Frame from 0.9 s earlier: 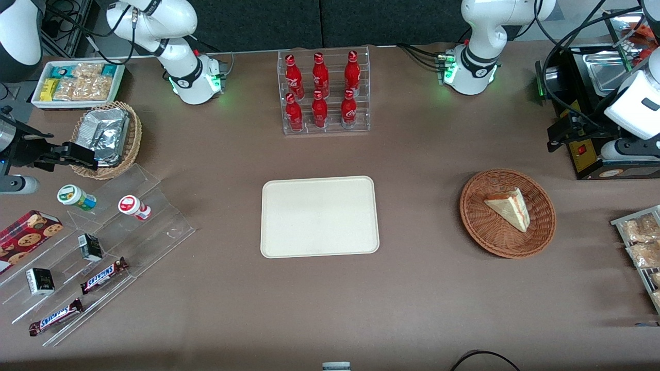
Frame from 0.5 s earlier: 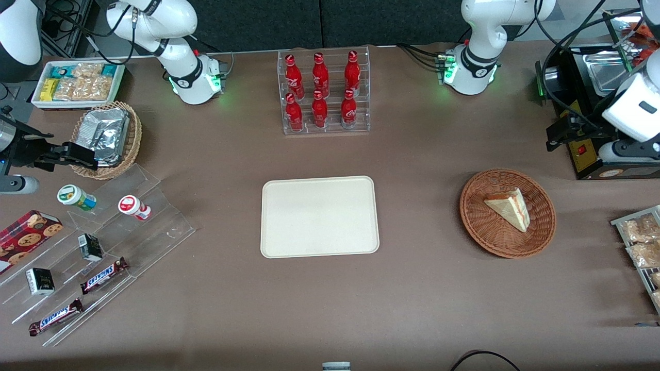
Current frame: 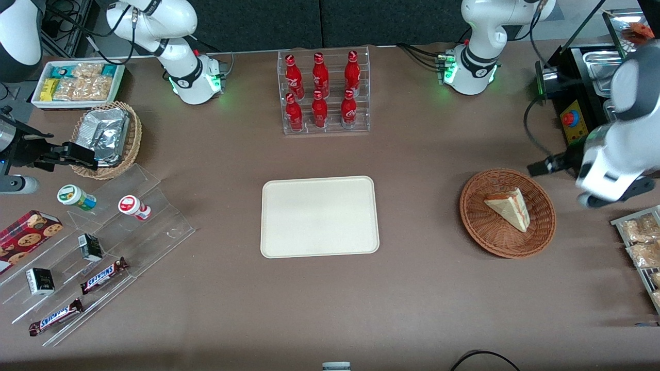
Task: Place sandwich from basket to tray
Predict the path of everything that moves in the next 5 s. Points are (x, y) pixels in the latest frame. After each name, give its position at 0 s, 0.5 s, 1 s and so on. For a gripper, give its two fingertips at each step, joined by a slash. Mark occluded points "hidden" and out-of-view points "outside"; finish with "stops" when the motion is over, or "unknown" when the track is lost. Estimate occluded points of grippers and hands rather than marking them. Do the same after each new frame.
triangular sandwich: (510, 208) (510, 208) (510, 208) (510, 208) (510, 208) (515, 209) (463, 204) hidden (334, 206) (331, 212) (331, 215)
gripper: (530, 170)/(565, 158) (525, 195)/(552, 177) (520, 209)/(538, 188) (507, 213)/(521, 192) (502, 214)/(513, 198) (509, 210)/(516, 202) (458, 202)/(464, 198) (383, 191)/(389, 188) (334, 195)/(340, 194) (330, 203)/(336, 203) (331, 208)/(337, 208)

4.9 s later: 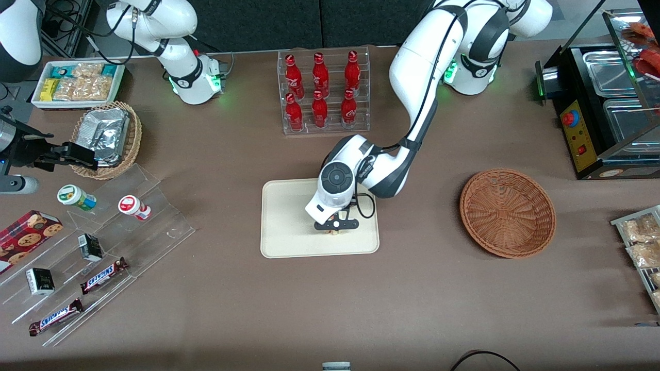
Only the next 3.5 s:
gripper: (331, 207)/(337, 207) (330, 209)/(338, 208) (326, 203)/(355, 201) (370, 188)/(403, 186) (455, 164)/(490, 165) (522, 137)/(559, 138) (554, 124)/(596, 124) (554, 115)/(600, 115)

